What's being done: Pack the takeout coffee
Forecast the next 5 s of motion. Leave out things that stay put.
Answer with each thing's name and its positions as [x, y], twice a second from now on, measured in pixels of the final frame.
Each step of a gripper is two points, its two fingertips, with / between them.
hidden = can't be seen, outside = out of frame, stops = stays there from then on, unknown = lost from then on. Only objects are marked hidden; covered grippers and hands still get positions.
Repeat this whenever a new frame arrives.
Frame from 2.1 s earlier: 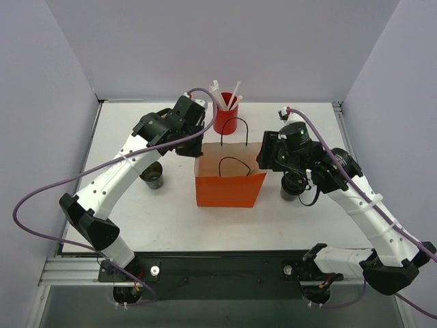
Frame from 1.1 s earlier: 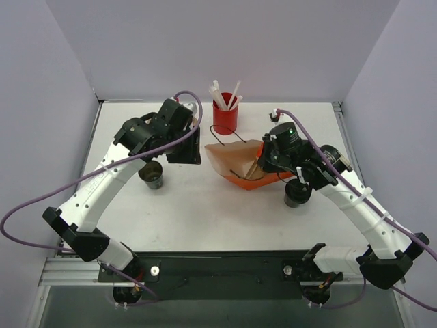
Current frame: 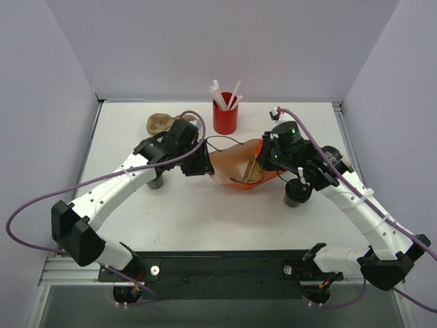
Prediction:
orange paper bag: [244, 164] [235, 163] [224, 171] [221, 174] [222, 173] [222, 173] [220, 170] [220, 169] [219, 172] [221, 175] [225, 178]
brown cardboard cup carrier: [254, 174] [242, 170] [226, 170] [221, 171] [221, 171] [223, 172] [227, 176] [223, 176] [217, 173] [219, 178] [221, 185]
robot's left gripper: [204, 173]/[213, 171] [199, 164]/[199, 164] [192, 176]/[192, 176] [193, 178]/[193, 178] [193, 177]/[193, 177] [192, 175]/[192, 175] [189, 177]/[189, 177] [190, 171]/[190, 171] [188, 180]/[188, 180] [193, 191]/[193, 191] [195, 189]/[195, 189]
robot's right gripper: [258, 160]/[258, 160] [256, 153]/[262, 154] [236, 169]/[246, 170] [244, 172]/[254, 172] [256, 169]/[266, 170] [258, 165]/[258, 165] [251, 154]/[251, 154] [258, 160]/[258, 160] [258, 163]/[258, 163] [258, 168]/[262, 168] [260, 161]/[272, 160]

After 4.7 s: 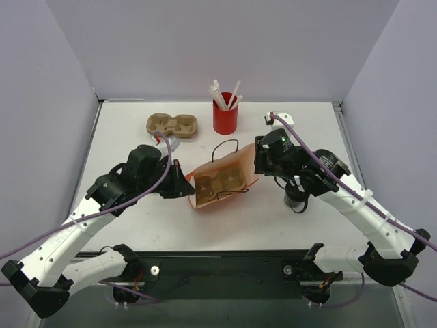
orange paper bag: [223, 176] [227, 180] [227, 190] [231, 180] [218, 178] [216, 178] [216, 178] [216, 178] [217, 180] [217, 184] [221, 179]
brown cardboard cup carrier: [220, 184] [221, 185] hidden [227, 181] [219, 192] [218, 192] hidden hidden hidden [221, 192] [229, 182]
robot's left gripper: [194, 191]/[194, 191] [197, 187]/[197, 187] [196, 185]/[196, 185] [198, 181]/[198, 181] [190, 179]/[199, 180] [167, 154]/[179, 155] [140, 161]/[156, 162] [141, 163]/[157, 166] [140, 161]/[157, 164] [141, 147]/[159, 149] [170, 152]/[186, 156]
robot's right gripper: [256, 163]/[265, 162] [265, 158]/[282, 157] [257, 168]/[276, 165] [263, 160]/[280, 159] [262, 157]/[278, 162] [222, 173]/[237, 177] [206, 181]/[220, 185] [215, 182]/[229, 187] [219, 186]/[228, 188] [230, 178]/[230, 178] [242, 166]/[242, 166]

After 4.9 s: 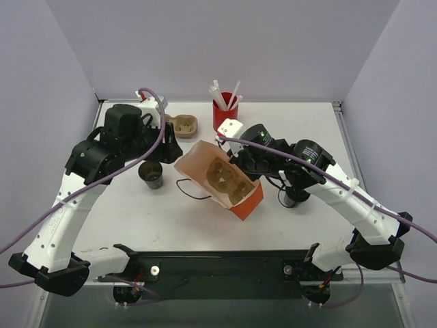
orange paper bag: [221, 179] [221, 181] [218, 180] [216, 179] [216, 180] [216, 188] [216, 191] [216, 190] [215, 189] stops
brown cardboard cup carrier: [229, 182] [229, 184] [224, 184] [221, 183] [217, 181] [218, 183] [217, 184] stops
dark coffee cup with black lid: [296, 193] [296, 193] [296, 193] [296, 193] [296, 193] [296, 193] [296, 193] [296, 193] [296, 193] [297, 191] [291, 164]
robot's left gripper: [166, 149]/[182, 152] [178, 158]/[192, 164] [182, 159]/[191, 163] [188, 160]/[188, 160] [183, 162]/[183, 162] [183, 175]/[183, 175] [182, 179]/[182, 179] stops
robot's right gripper: [242, 166]/[242, 166] [240, 162]/[240, 162] [236, 163]/[236, 163] [229, 171]/[240, 156] [262, 168]/[280, 159] [290, 166]/[313, 170] [289, 186]/[311, 189] [287, 187]/[309, 188] [287, 189]/[308, 189] [289, 188]/[306, 188] [287, 163]/[305, 159]

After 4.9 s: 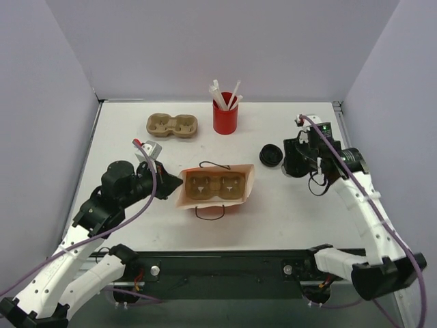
orange paper bag: [215, 187] [216, 184] [218, 183] [221, 183] [224, 183] [222, 190] [223, 191] [223, 190] [222, 188] [222, 186] [220, 184]
brown cardboard cup carrier: [215, 186] [215, 186] [216, 184] [218, 184] [220, 183] [221, 183] [221, 183] [223, 182] [226, 180] hidden hidden
dark coffee cup with black lid: [294, 164] [268, 167] [253, 174] hidden hidden hidden hidden hidden hidden hidden hidden
robot's left gripper: [182, 180]/[182, 180] [185, 176]/[185, 176] [186, 172]/[186, 172] [189, 172]/[189, 172] [193, 173]/[195, 175] [175, 179]/[184, 184] [180, 186]/[189, 190] [183, 189]/[190, 192] [190, 190]/[190, 190] [190, 195]/[190, 195] [189, 196]/[189, 196]
robot's right gripper: [288, 167]/[306, 164] [272, 163]/[288, 146] [251, 192]/[261, 170] [238, 197]/[244, 176] [228, 194]/[230, 174] [226, 204]/[228, 185] [224, 203]/[228, 183] [223, 204]/[229, 185] [231, 206]/[234, 187] [229, 191]/[233, 173] [221, 189]/[224, 171]

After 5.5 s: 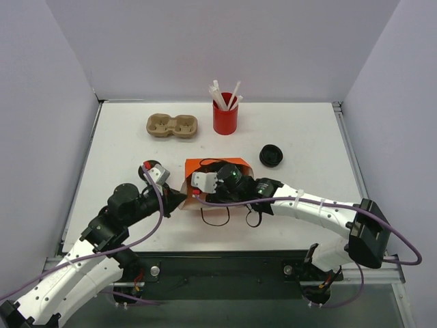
robot's right gripper: [221, 187]/[224, 170] [230, 187]/[231, 169] [233, 187]/[232, 170] [234, 188]/[232, 171] [232, 184]/[231, 168] [229, 182]/[230, 166] [228, 181]/[229, 165] [227, 185]/[231, 163] [229, 190]/[232, 167] [229, 193]/[230, 171] [226, 192]/[229, 169]

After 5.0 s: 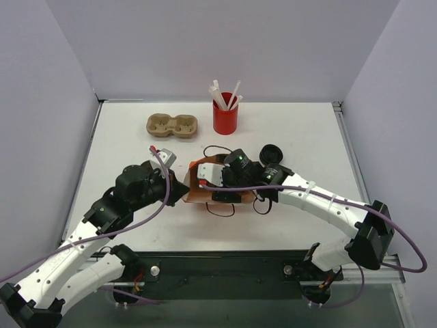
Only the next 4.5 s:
orange paper bag: [221, 180] [222, 176] [221, 170] [220, 164] [218, 163] stops
robot's left gripper: [189, 188]/[189, 188] [190, 181]/[191, 181] [187, 172]/[193, 173] [188, 168]/[195, 169] [178, 146]/[192, 149] [158, 152]/[182, 159] [153, 160]/[179, 165] [157, 157]/[183, 160] [159, 153]/[185, 156] [163, 152]/[188, 156]
robot's right gripper: [226, 191]/[229, 169] [224, 183]/[229, 165] [226, 169]/[234, 153] [230, 143]/[241, 131] [239, 111]/[255, 104] [249, 104]/[261, 104] [237, 98]/[245, 98] [233, 92]/[240, 92] [244, 84]/[248, 85] [239, 94]/[243, 95]

